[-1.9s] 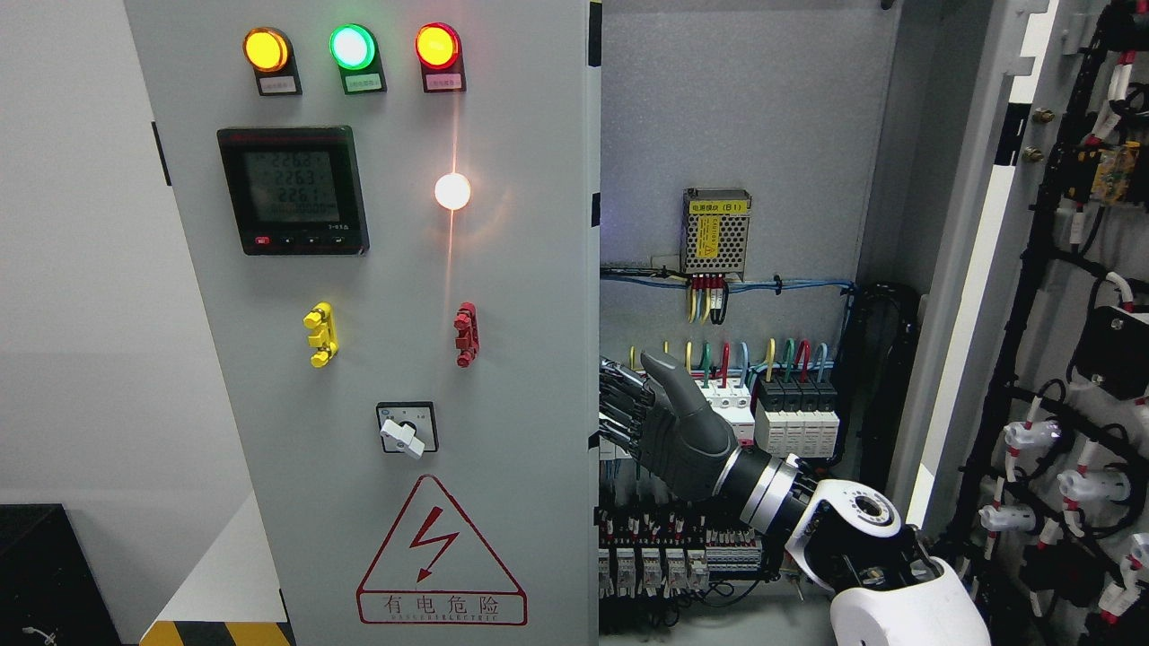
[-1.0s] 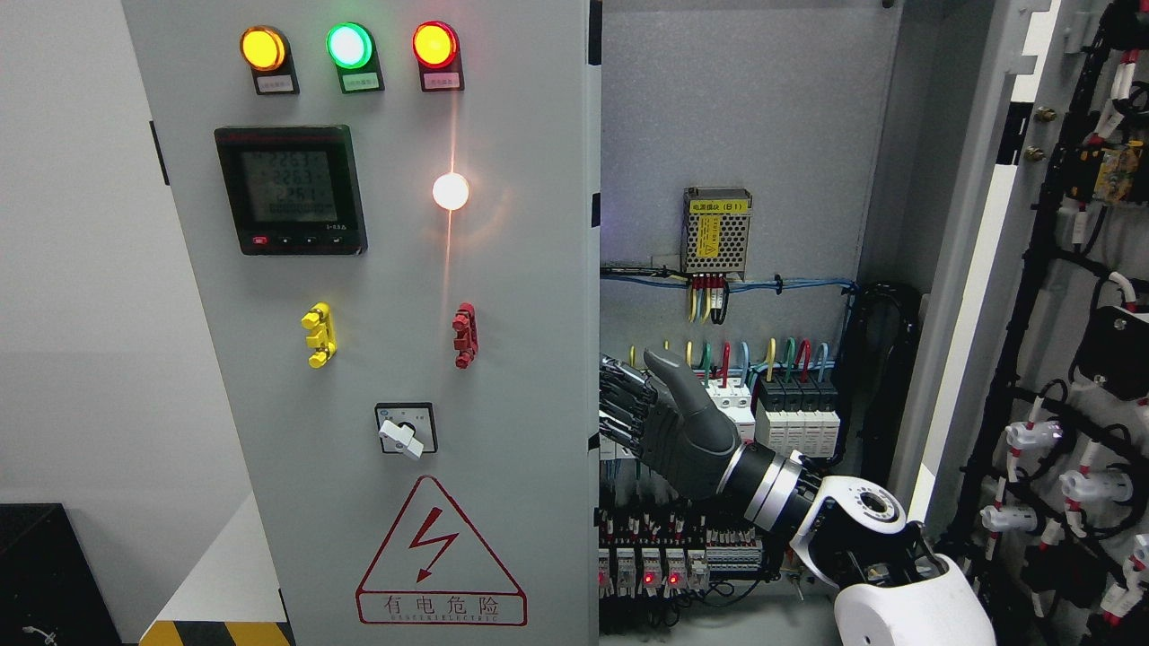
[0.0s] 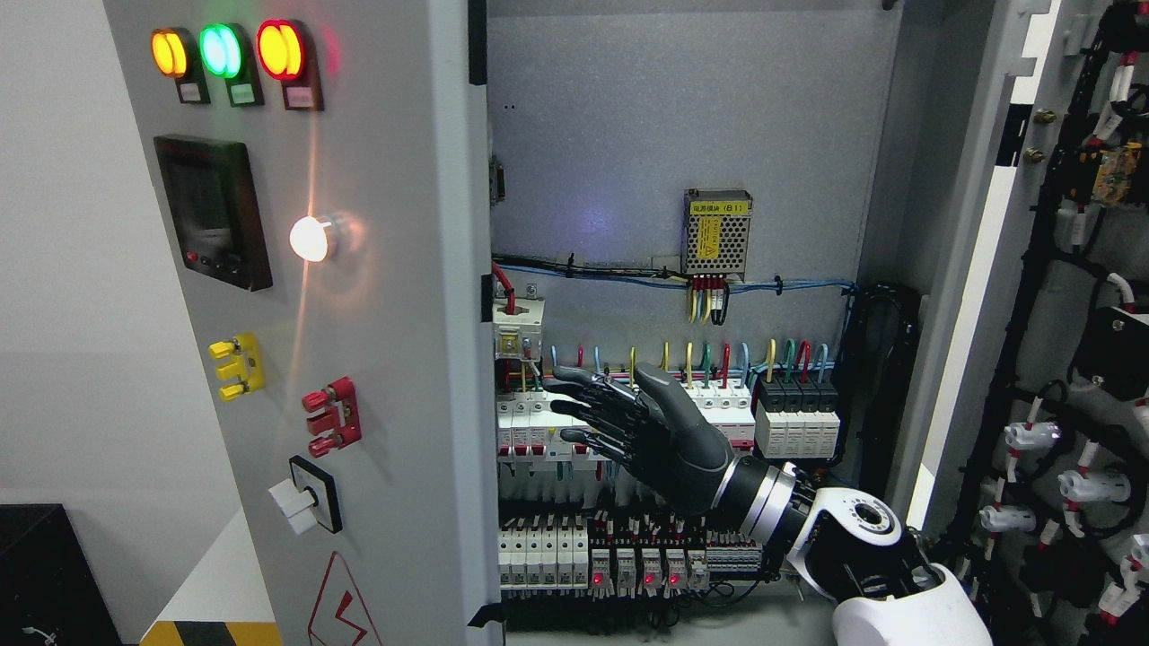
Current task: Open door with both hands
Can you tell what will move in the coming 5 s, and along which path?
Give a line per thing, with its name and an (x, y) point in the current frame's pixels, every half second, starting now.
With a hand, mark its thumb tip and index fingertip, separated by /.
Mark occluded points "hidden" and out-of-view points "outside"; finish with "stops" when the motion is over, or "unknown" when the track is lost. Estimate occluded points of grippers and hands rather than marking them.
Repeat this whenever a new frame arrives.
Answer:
grey cabinet door with indicator lights and meter: (327, 316) (257, 319) (229, 321) (224, 321) (221, 321) (221, 321) (221, 321) (221, 321) (221, 321) (221, 321) (206, 322)
right robot hand: (637, 368)/(553, 371) (636, 397)/(548, 395) (618, 433)/(525, 432) (593, 474)/(495, 476) (560, 511)/(466, 514) (533, 545)/(440, 551) (525, 565)/(422, 572) (506, 578)/(404, 589) (478, 598)/(378, 608) (450, 618)/(352, 627) outside

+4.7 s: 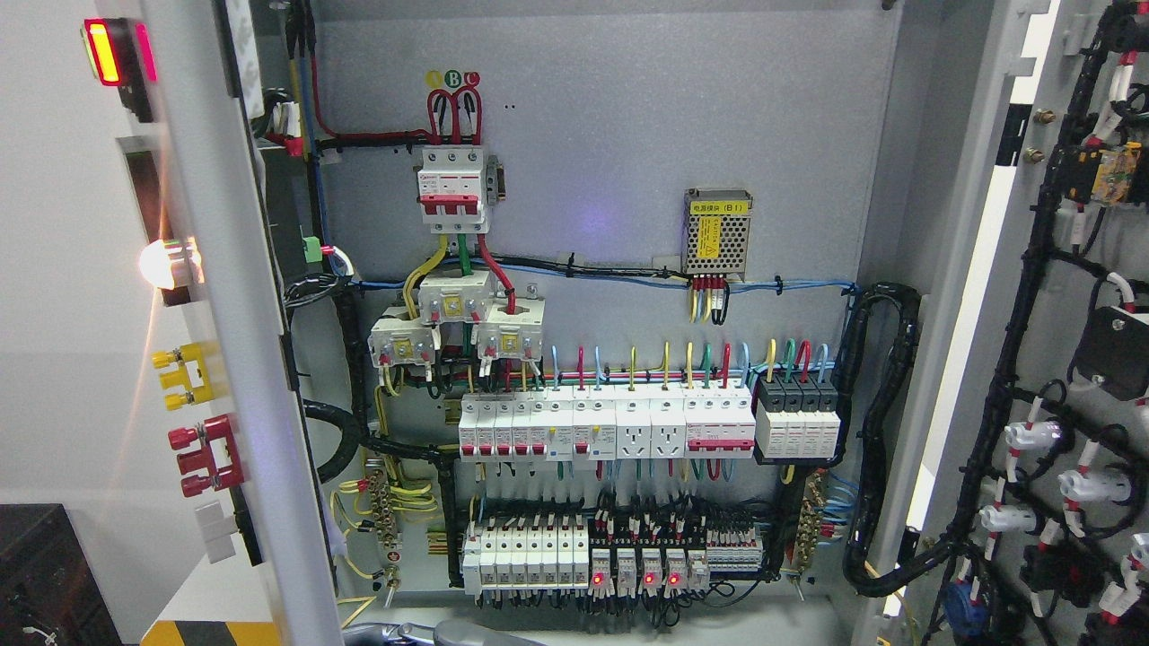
grey cabinet door with indicator lights and meter: (221, 321) (195, 322) (169, 323) (138, 327) (121, 339) (114, 344) stops
right robot hand: (438, 626)/(341, 635) outside outside outside outside outside outside outside (484, 632)/(387, 626) (567, 615)/(469, 593) (614, 627)/(533, 607)

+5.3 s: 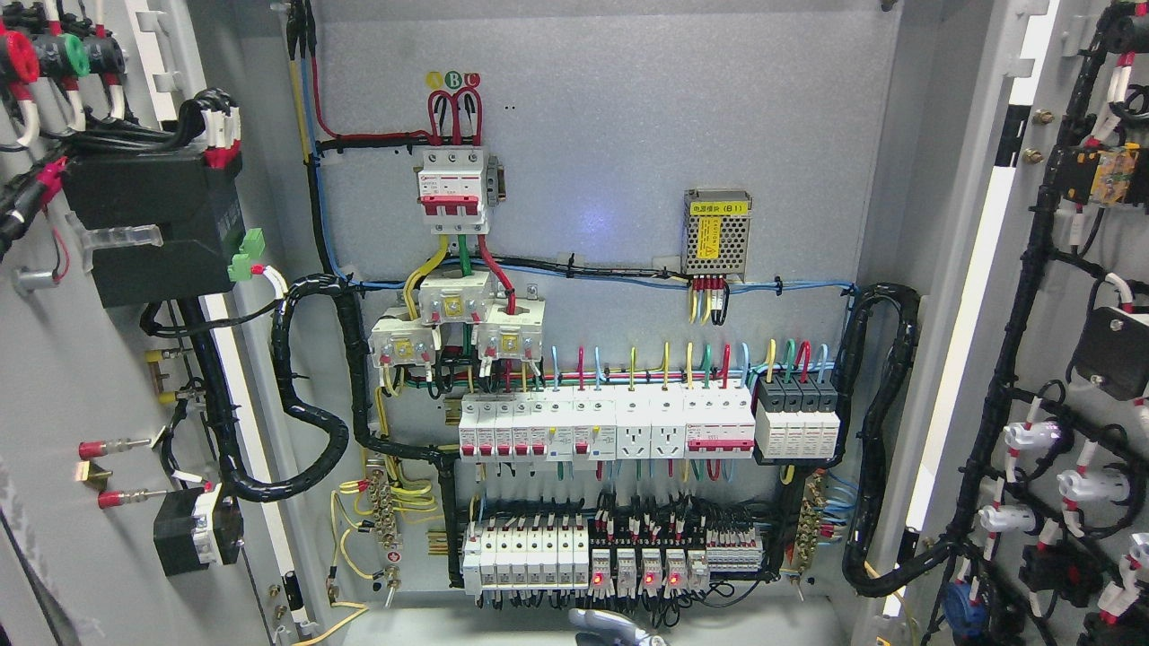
left robot hand: outside outside outside outside outside outside outside outside (334, 644)/(320, 637) (302, 644)/(288, 625) (256, 644)/(241, 623)
right robot hand: (652, 641)/(571, 616) (698, 643)/(621, 620) (744, 644)/(671, 624) (783, 644)/(716, 632) outside outside (898, 644)/(851, 626) (915, 644)/(885, 617) (924, 644)/(903, 612) (940, 628)/(944, 605) (970, 622)/(977, 599)

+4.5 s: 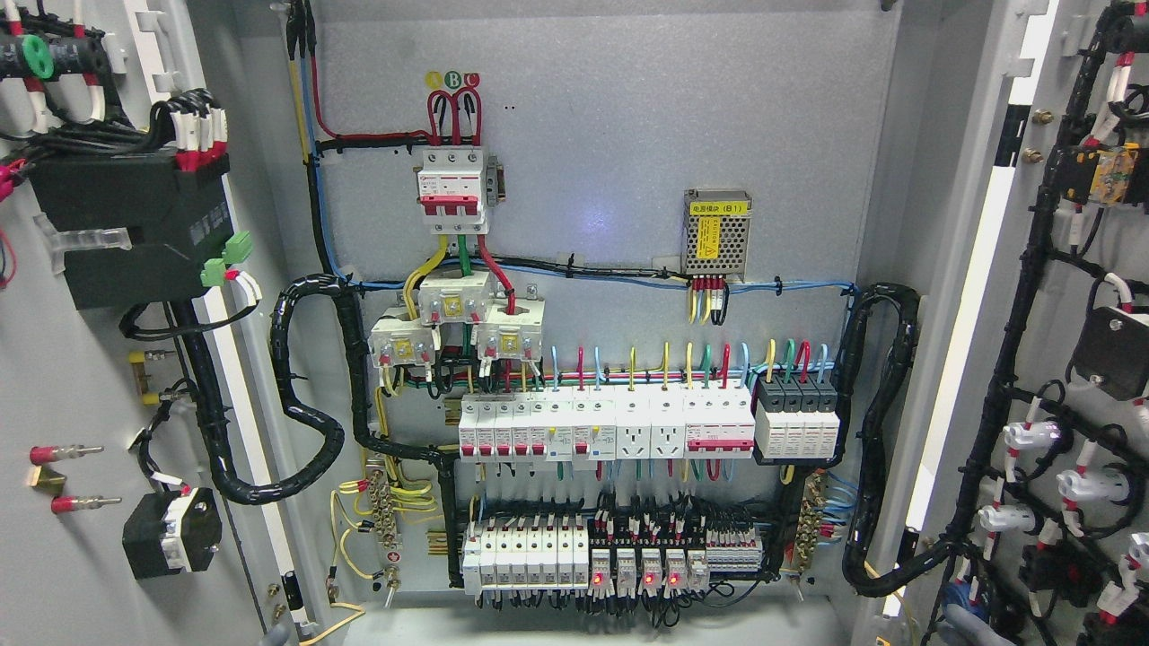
grey cabinet door with indicator lights and meter: (106, 352) (104, 353) (102, 355) (101, 357) (98, 360) (95, 362) (93, 364) stops
left robot hand: (302, 644)/(287, 624) (256, 644)/(240, 623) (210, 642)/(193, 622) (164, 641)/(146, 621) (108, 633)/(89, 610) (53, 625)/(33, 599) (27, 626)/(13, 603) (6, 633)/(0, 610) outside outside outside
right robot hand: (941, 628)/(944, 605) (971, 622)/(977, 599) (1000, 616)/(1010, 593) (1030, 610)/(1043, 587) (1052, 609)/(1064, 587) (1073, 608)/(1086, 587) (1086, 617)/(1100, 592) (1100, 621)/(1115, 605) (1118, 631)/(1134, 614) outside outside

